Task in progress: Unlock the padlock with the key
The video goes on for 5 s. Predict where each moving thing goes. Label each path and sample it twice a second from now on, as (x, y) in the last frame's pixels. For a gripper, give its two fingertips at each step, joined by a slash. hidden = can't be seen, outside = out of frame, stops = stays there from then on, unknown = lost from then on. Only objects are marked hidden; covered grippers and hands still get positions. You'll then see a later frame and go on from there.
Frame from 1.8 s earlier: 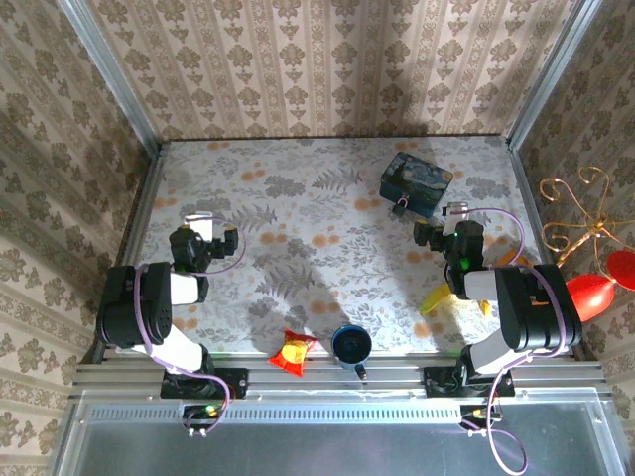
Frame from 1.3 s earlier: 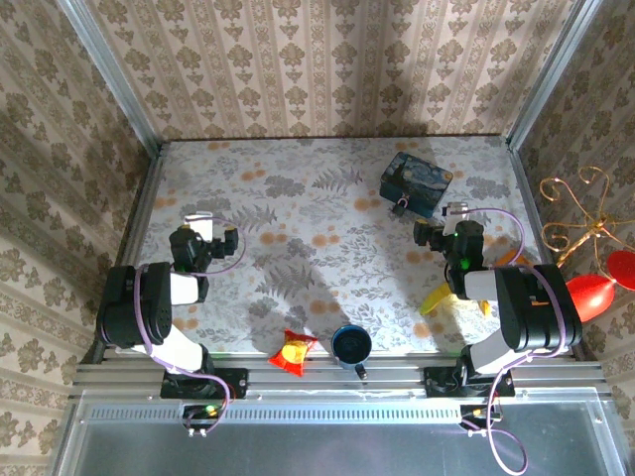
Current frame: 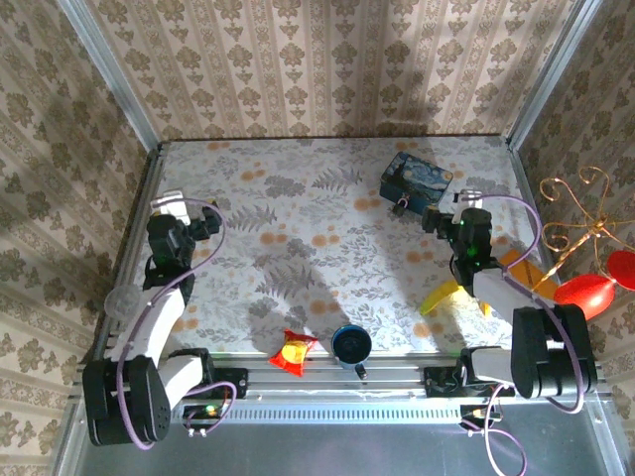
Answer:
robot's left gripper: (172, 209)/(209, 202) (215, 235)/(250, 233) (231, 255)/(257, 256) (254, 264)/(264, 265) (257, 258)/(267, 260) (246, 260)/(259, 261) (240, 259)/(248, 258) (242, 253)/(254, 250) (253, 260)/(266, 259) (259, 268)/(270, 267) (255, 264)/(266, 263)
robot's right gripper: (432, 208)/(468, 211) (413, 221)/(450, 223) (405, 237)/(443, 240) (401, 234)/(440, 236) (402, 230)/(441, 232) stops

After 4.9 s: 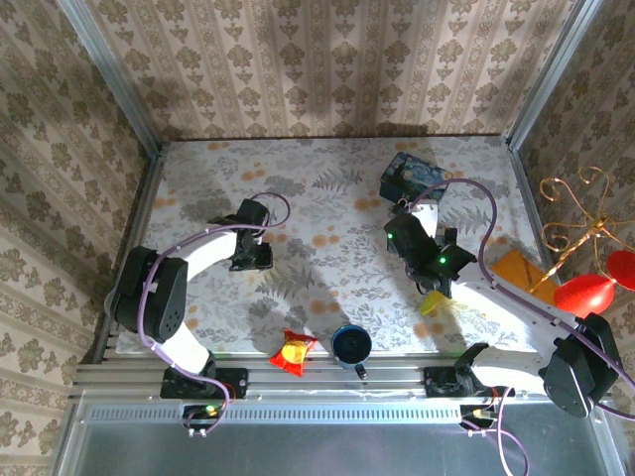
small silver key: (254, 279) (257, 277) (269, 263) (281, 249) (295, 236) (307, 230) (310, 231) (312, 233) (313, 231) (314, 230) (319, 226)
robot's left gripper: (255, 264)/(266, 263) (260, 266)/(266, 266) (265, 266)/(265, 266) (276, 242)/(276, 242) (293, 228)/(294, 228) (307, 218)/(307, 218) (310, 227)/(310, 227) (311, 228)/(311, 228) (312, 227)/(312, 227) (312, 225)/(313, 225) (310, 221)/(317, 221)
robot's right gripper: (402, 230)/(441, 231) (402, 230)/(441, 231) (400, 230)/(440, 232) (366, 237)/(403, 238) (334, 240)/(361, 241) (321, 244)/(335, 238) (314, 243)/(325, 233) (311, 240)/(319, 231) (310, 238)/(317, 230) (312, 236)/(315, 233) (315, 231)/(315, 231)

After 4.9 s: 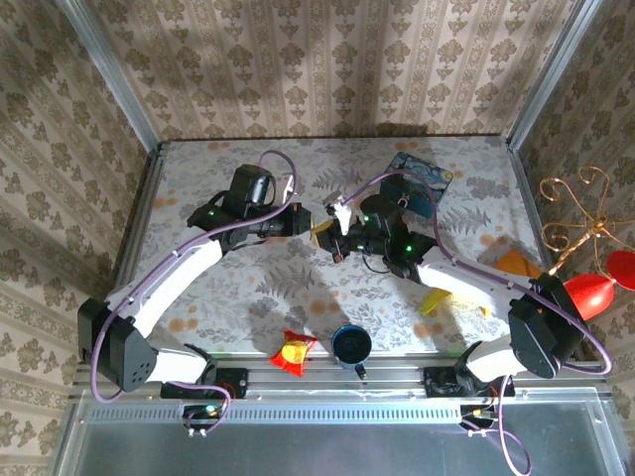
small silver key: (315, 229) (338, 215) (356, 202) (357, 196) (357, 196) (357, 196) (358, 196) (358, 195) (356, 201) (346, 227) (367, 252)
robot's left gripper: (313, 222)/(313, 222) (287, 214)/(305, 213) (315, 212)/(325, 215) (338, 208)/(344, 215) (347, 205)/(350, 213) (351, 202)/(353, 207) (352, 202)/(353, 204) (352, 200)/(352, 200) (352, 200)/(352, 200) (339, 226)/(339, 227) (360, 248)/(360, 248)
robot's right gripper: (315, 232)/(315, 232) (331, 221)/(331, 221) (360, 201)/(360, 201) (361, 197)/(361, 197) (360, 197)/(360, 197) (360, 197)/(360, 197) (361, 197)/(361, 197) (360, 198)/(360, 198) (360, 197)/(360, 197) (370, 205)/(384, 203) (377, 214)/(399, 215)

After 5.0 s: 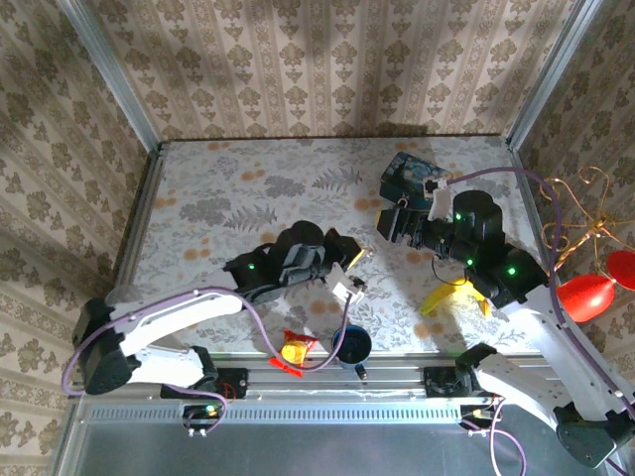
small silver key: (367, 252) (376, 236) (378, 234) (376, 232) (373, 227) (372, 224) (371, 220) (375, 216) (372, 210) (362, 203) (364, 201)
robot's left gripper: (360, 248)/(360, 248) (368, 234)/(368, 234) (369, 232)/(369, 232) (367, 229)/(367, 229) (364, 226)/(364, 226) (362, 223)/(362, 223) (358, 219)/(355, 230) (303, 152)/(324, 170) (324, 190)/(338, 194) (349, 193)/(354, 193) (356, 192)/(361, 194)
robot's right gripper: (377, 215)/(399, 216) (378, 235)/(397, 236) (377, 220)/(383, 221) (373, 217)/(376, 218) (371, 218)/(373, 219) (370, 217)/(370, 217) (373, 212)/(373, 212) (381, 209)/(381, 209) (376, 201)/(376, 201) (369, 196)/(369, 196) (368, 192)/(368, 192)

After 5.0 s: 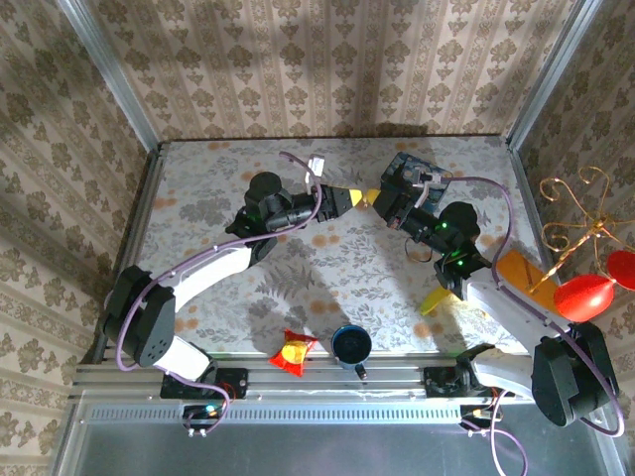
small silver key: (364, 201) (364, 198) (358, 204) (353, 216) (352, 219) (352, 219) (353, 217) (356, 210) hidden hidden hidden
robot's left gripper: (356, 192)/(361, 194) (360, 191)/(360, 191) (353, 196)/(354, 196) (349, 211)/(349, 211) (350, 212)/(350, 212) (351, 212)/(351, 212) (352, 210)/(352, 210) (342, 195)/(348, 207) (308, 174)/(332, 184) (324, 166)/(352, 163) (359, 168)/(378, 159)
robot's right gripper: (368, 192)/(368, 192) (368, 192)/(368, 192) (373, 202)/(380, 202) (374, 220)/(382, 213) (353, 227)/(358, 220) (350, 225)/(352, 220) (354, 222)/(354, 222) (357, 221)/(357, 221) (399, 213)/(399, 213) (446, 225)/(446, 225) (449, 204)/(449, 204)

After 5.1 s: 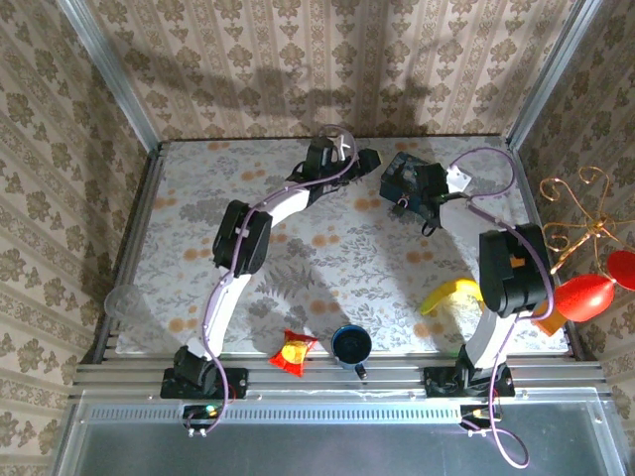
small silver key: hidden hidden hidden hidden hidden hidden (382, 196) (373, 203) (362, 212) (350, 221) (373, 236)
blue painted tin box: (416, 183) (415, 183) (411, 182) (408, 180) (401, 179) (390, 180) (359, 192) (343, 200) (330, 208) (316, 215) (316, 215)
small dark padlock: (400, 207) (400, 207) (397, 205) (393, 203) (389, 202) (380, 203) (353, 215) (339, 225) (328, 234) (316, 243) (316, 243)
robot's left gripper: (363, 169)/(381, 159) (373, 169)/(389, 159) (376, 177)/(393, 167) (378, 169)/(394, 161) (375, 170)/(387, 164) (364, 177)/(376, 172) (332, 197)/(345, 190) (298, 226)/(312, 219) (287, 233)/(303, 224) (281, 229)/(301, 218) (274, 243)/(300, 234)
robot's right gripper: (448, 201)/(448, 201) (452, 208)/(452, 208) (440, 203)/(440, 203) (447, 193)/(447, 193) (438, 188)/(438, 188) (428, 187)/(428, 187) (396, 190)/(396, 190) (363, 216)/(363, 216) (352, 216)/(352, 216) (359, 216)/(359, 216) (380, 230)/(380, 230)

